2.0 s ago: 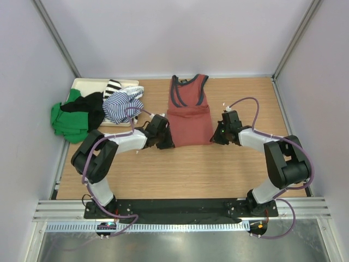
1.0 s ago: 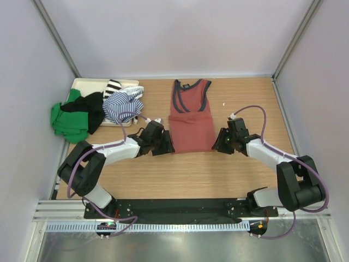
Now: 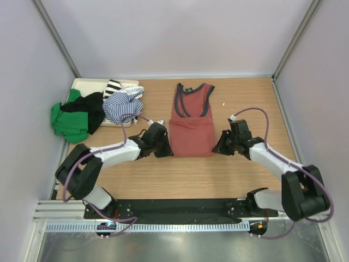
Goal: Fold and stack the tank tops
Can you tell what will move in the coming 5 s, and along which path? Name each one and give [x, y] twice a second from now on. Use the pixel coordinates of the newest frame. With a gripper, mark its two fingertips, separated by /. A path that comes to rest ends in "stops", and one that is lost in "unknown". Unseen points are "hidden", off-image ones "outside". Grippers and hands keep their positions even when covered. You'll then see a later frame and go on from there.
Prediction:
red tank top with logo: [192, 122] [191, 132] [194, 147] [200, 153] [203, 154] [201, 151] [200, 148] [198, 144] [197, 143] [195, 142] [192, 141]
robot's left gripper: [173, 154]/[173, 154] [174, 162]/[174, 162] [182, 182]/[183, 182] [190, 181]/[190, 181] [188, 172]/[188, 172] [182, 154]/[182, 154] [176, 140]/[177, 140] [170, 132]/[174, 130] [173, 129]/[182, 126] [174, 133]/[177, 132] [174, 128]/[182, 125]
robot's right gripper: [214, 150]/[214, 150] [217, 157]/[217, 157] [222, 162]/[222, 162] [230, 154]/[230, 154] [229, 147]/[229, 147] [222, 133]/[222, 133] [216, 122]/[216, 122] [201, 109]/[209, 113] [205, 115]/[207, 116] [199, 120]/[200, 120] [202, 120]/[203, 121]

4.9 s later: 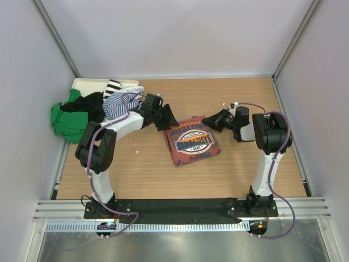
red tank top with logo: [192, 141] [192, 141] [192, 141] [192, 141] [193, 140] [212, 135] [246, 126] stops
robot's left gripper: [172, 128]/[179, 125] [183, 152]/[190, 150] [172, 161]/[182, 159] [158, 147]/[168, 144] [152, 147]/[163, 143] [145, 147]/[155, 142] [126, 136]/[142, 126] [115, 115]/[129, 104] [123, 117]/[128, 113] [102, 90]/[102, 90] [118, 66]/[118, 66]
robot's right gripper: [202, 120]/[202, 121] [203, 141]/[204, 141] [207, 139]/[212, 144] [212, 127]/[218, 131] [208, 133]/[210, 135] [240, 130]/[241, 131] [270, 118]/[279, 133] [227, 129]/[239, 137] [223, 127]/[235, 134] [219, 131]/[230, 136] [213, 134]/[224, 139]

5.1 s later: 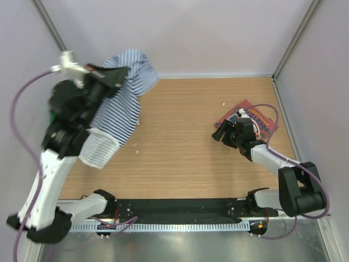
red tank top with logo: [246, 126] [250, 124] [254, 124] stops
blue and white striped tank top: [119, 106] [201, 140] [202, 141] [202, 141] [202, 141] [203, 141] [204, 149] [207, 151] [207, 152] [206, 154] [205, 156]
robot's left gripper: [130, 67]/[130, 67] [142, 95]/[162, 86] [157, 148]/[174, 146] [160, 154]/[177, 152] [141, 155]/[155, 146] [139, 154]/[153, 146] [141, 151]/[155, 145] [142, 150]/[155, 145] [139, 153]/[153, 147] [143, 152]/[156, 146] [160, 140]/[175, 142]
robot's right gripper: [213, 135]/[224, 139] [227, 137]/[239, 143] [246, 135]/[257, 145] [223, 137]/[233, 141] [185, 153]/[196, 151] [178, 166]/[182, 164] [200, 170]/[211, 168] [183, 160]/[190, 158] [179, 154]/[184, 152] [189, 155]/[189, 155] [213, 138]/[213, 138]

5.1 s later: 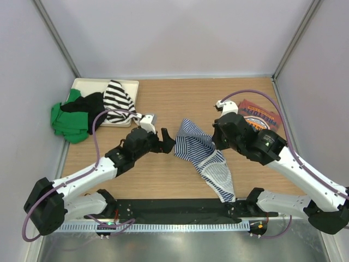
blue and white striped tank top: [204, 156] [207, 157] [206, 153] [199, 142] [194, 145] [190, 152] [190, 152] [190, 152] [186, 151] [177, 123] [174, 119]
robot's left gripper: [160, 139]/[175, 142] [174, 137]/[187, 146] [184, 130]/[188, 132] [163, 112]/[164, 112] [164, 142]/[166, 142] [152, 156]/[164, 157] [156, 166]/[163, 165] [159, 167]/[163, 166] [159, 156]/[159, 156] [139, 99]/[140, 99] [107, 104]/[107, 104]
robot's right gripper: [214, 138]/[214, 138] [215, 133]/[215, 133] [218, 124]/[218, 124] [220, 116]/[220, 116] [230, 131]/[230, 131] [228, 137]/[228, 137] [227, 138]/[227, 138] [226, 139]/[226, 139] [225, 136]/[225, 136] [221, 100]/[221, 100] [229, 100]/[229, 100]

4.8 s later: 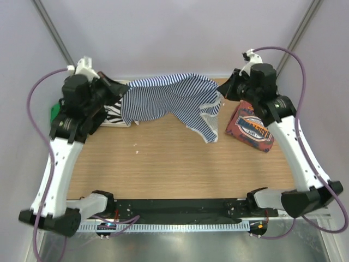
red tank top with logo: [254, 124] [254, 124] [254, 124] [255, 126] [261, 126] [269, 127] stops
blue and white striped tank top: [174, 100] [173, 139] [181, 145] [183, 141] [183, 140] [183, 140] [183, 140] [184, 140] [187, 138] stops
robot's left gripper: [128, 86]/[129, 86] [108, 108]/[108, 108] [137, 117]/[137, 117] [135, 106]/[148, 95] [144, 130]/[160, 122] [142, 141]/[158, 134] [140, 149]/[155, 145] stops
robot's right gripper: [220, 88]/[220, 88] [235, 108]/[235, 108] [214, 112]/[215, 112] [219, 105]/[227, 108] [234, 124]/[239, 127] [243, 119]/[251, 125] [215, 129]/[225, 131] [216, 130]/[216, 130] [239, 109]/[244, 114] [238, 110]/[241, 112] [235, 118]/[235, 118]

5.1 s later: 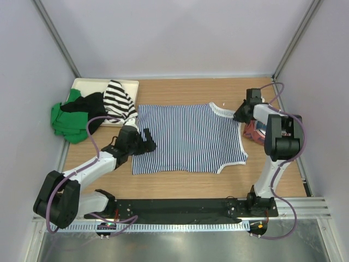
robot's left gripper: [140, 148]/[155, 145] [137, 148]/[152, 144] [130, 161]/[145, 153] [132, 172]/[144, 164] [133, 173]/[141, 166] [135, 173]/[140, 168] [141, 175]/[143, 172] [142, 171]/[142, 171] [140, 170]/[140, 170] [139, 170]/[139, 169] [138, 163]/[138, 163]
robot's right gripper: [235, 119]/[235, 119] [241, 114]/[246, 118] [222, 144]/[230, 147] [218, 161]/[226, 163] [227, 162]/[227, 162] [224, 157]/[229, 159] [221, 159]/[227, 162] [218, 165]/[224, 167] [222, 166]/[228, 168] [219, 167]/[220, 168] [219, 162]/[219, 162]

